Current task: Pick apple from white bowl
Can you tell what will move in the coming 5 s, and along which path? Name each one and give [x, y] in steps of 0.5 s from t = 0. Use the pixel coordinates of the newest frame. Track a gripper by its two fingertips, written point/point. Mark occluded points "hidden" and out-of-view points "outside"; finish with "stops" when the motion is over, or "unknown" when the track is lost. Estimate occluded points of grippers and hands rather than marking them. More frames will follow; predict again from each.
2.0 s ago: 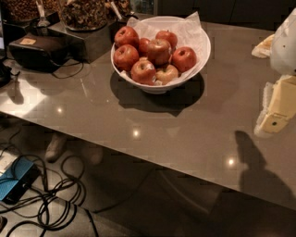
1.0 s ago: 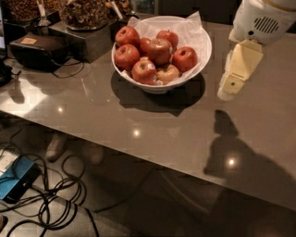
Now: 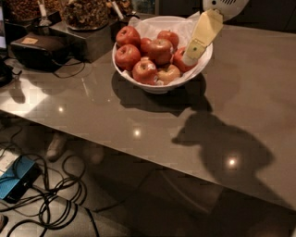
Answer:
robot gripper: [188, 62]/[203, 18] [181, 57]/[198, 15] [168, 50]/[184, 13] [160, 49]/[175, 13] [157, 49]/[169, 16] [158, 49]/[169, 20] [159, 50]/[166, 25] [160, 53]/[166, 28] [158, 56]/[163, 32] [156, 55]/[161, 33] [159, 54]/[161, 33]

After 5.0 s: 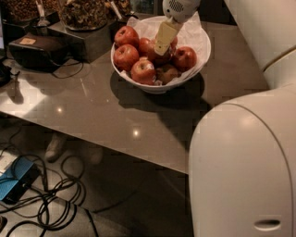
robot gripper: [159, 54]/[161, 33] [158, 55]/[160, 34] [155, 60]/[159, 38] [154, 63]/[158, 39] [154, 60]/[159, 37] [155, 57]/[159, 34] [154, 56]/[159, 33] [153, 58]/[158, 35] [153, 62]/[159, 38] [154, 64]/[160, 41] [154, 64]/[160, 43]

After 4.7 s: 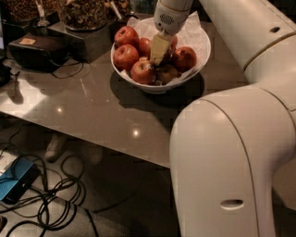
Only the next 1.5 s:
red apple: [161, 51] [161, 51] [161, 46] [160, 41]
robot gripper: [154, 64]/[160, 42] [154, 64]/[160, 43] [155, 59]/[161, 38] [155, 54]/[162, 33]

